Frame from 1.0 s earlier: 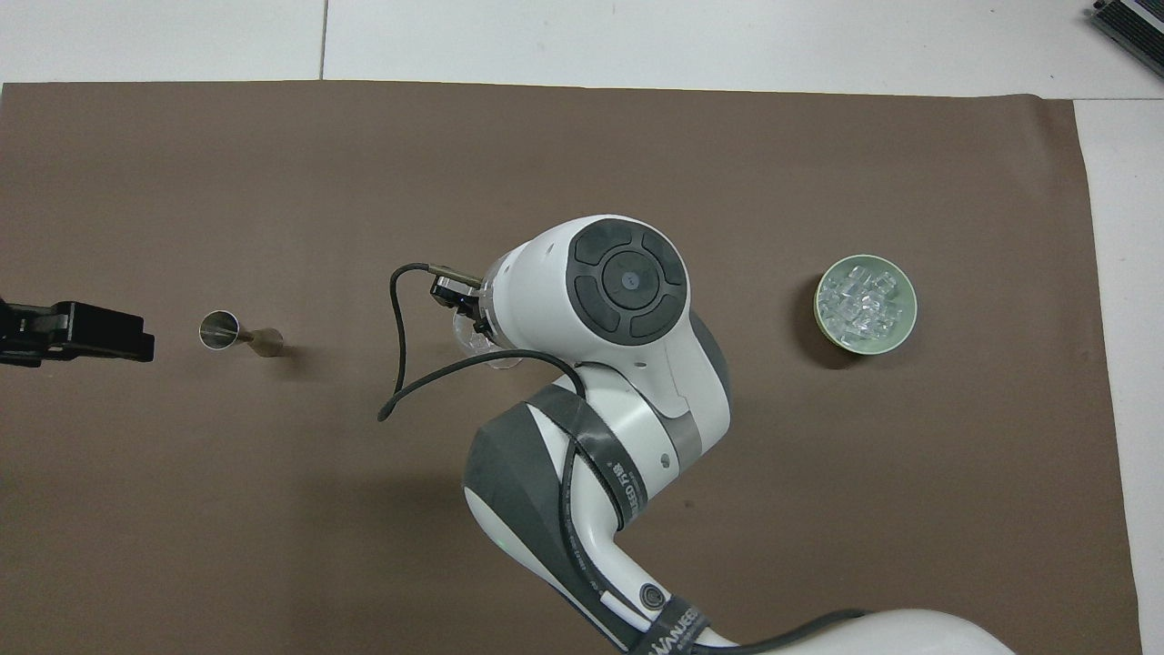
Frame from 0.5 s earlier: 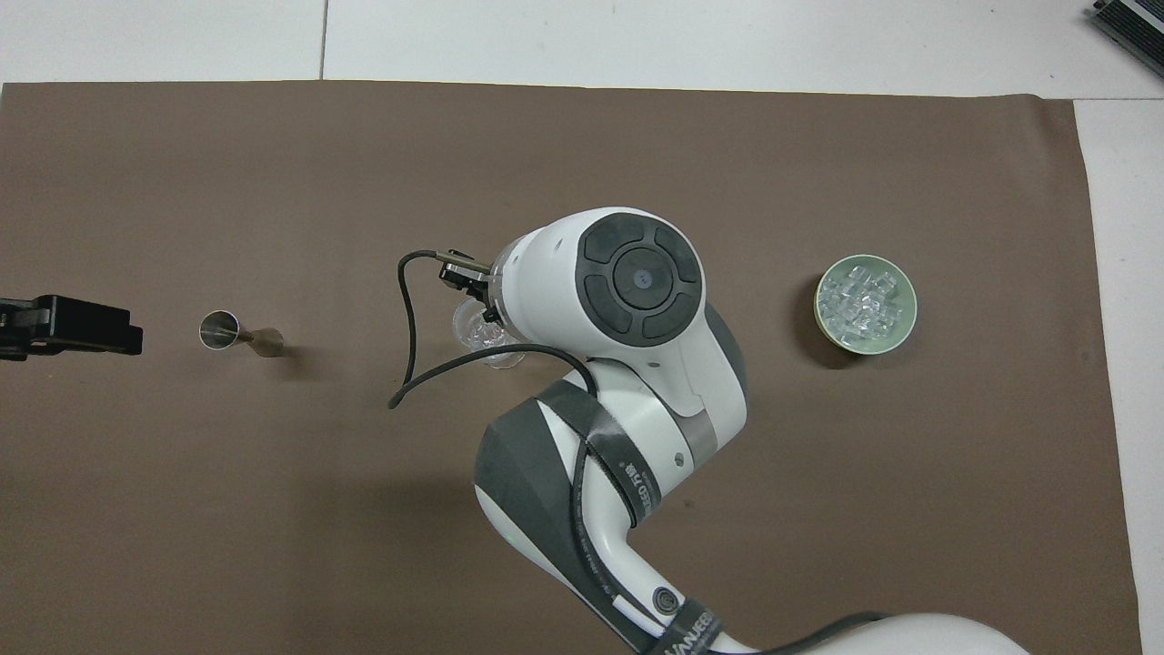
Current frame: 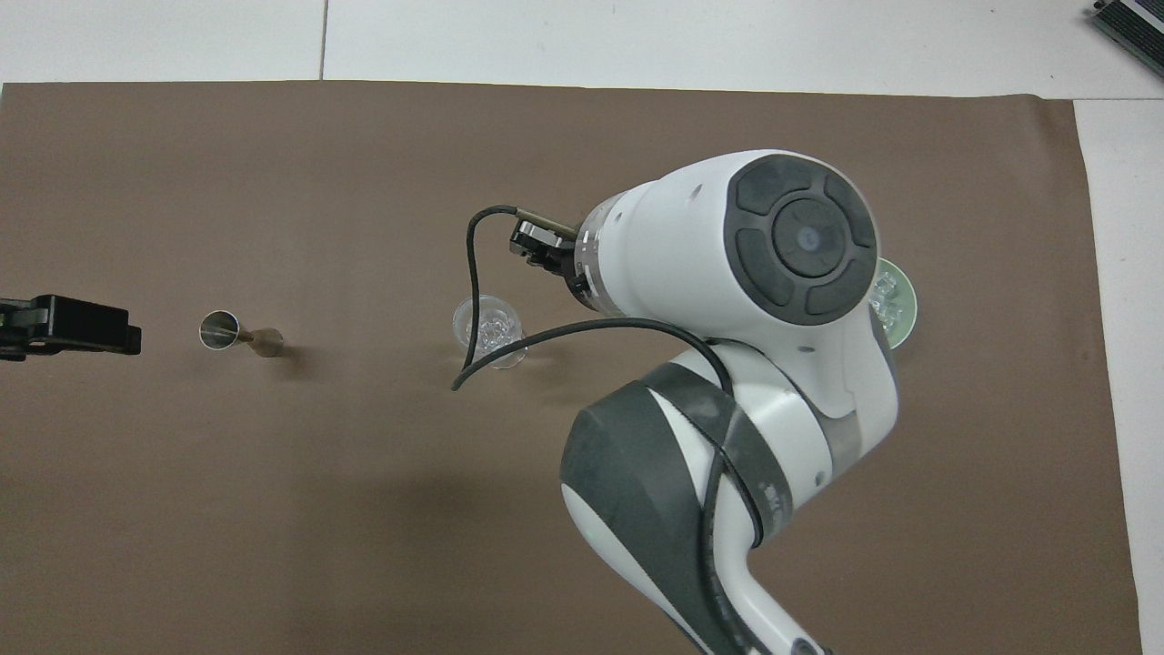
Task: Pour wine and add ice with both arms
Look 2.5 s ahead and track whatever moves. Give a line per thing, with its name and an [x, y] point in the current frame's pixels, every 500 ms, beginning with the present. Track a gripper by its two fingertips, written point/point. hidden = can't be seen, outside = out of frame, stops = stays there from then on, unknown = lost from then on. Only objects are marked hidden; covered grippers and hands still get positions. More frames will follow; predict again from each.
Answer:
robot's right gripper: [589, 281]/[536, 255] [748, 292]/[671, 263] [891, 283]/[787, 265] [986, 263]/[882, 255] [1027, 284]/[924, 285] [1046, 285]/[941, 285]

